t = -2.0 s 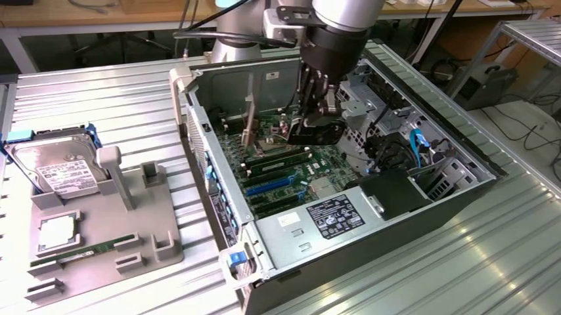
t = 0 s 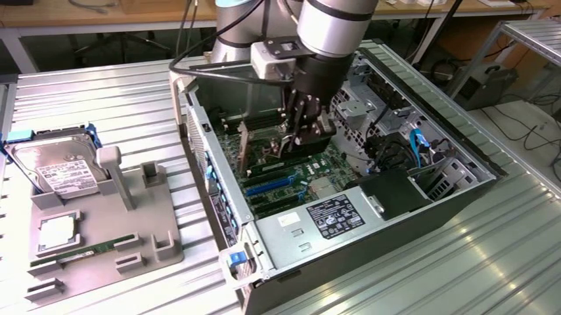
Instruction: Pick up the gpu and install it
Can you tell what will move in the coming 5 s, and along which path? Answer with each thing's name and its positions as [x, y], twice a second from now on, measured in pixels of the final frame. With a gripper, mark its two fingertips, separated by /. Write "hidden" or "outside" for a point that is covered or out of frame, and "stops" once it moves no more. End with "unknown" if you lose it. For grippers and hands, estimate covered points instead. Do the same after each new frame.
graphics card: [288, 148] [285, 152] [282, 157] [279, 162] [276, 166] [274, 170] [272, 173] stops
gripper: [291, 142]/[295, 149] [285, 148]/[289, 156] [283, 153]/[287, 161] [281, 157]/[285, 165] [280, 161]/[284, 169] [278, 165]/[282, 172] [277, 167]/[281, 174] [276, 168]/[280, 175] [273, 171]/[277, 178] [269, 170]/[273, 177] [274, 166]/[277, 173]

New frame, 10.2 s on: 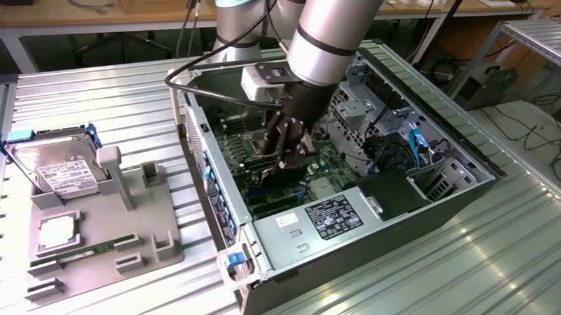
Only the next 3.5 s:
gripper: [269, 154]/[279, 173] [271, 161]/[275, 168] [272, 166]/[272, 166] [271, 165]/[271, 166] [272, 167]/[272, 167] stops

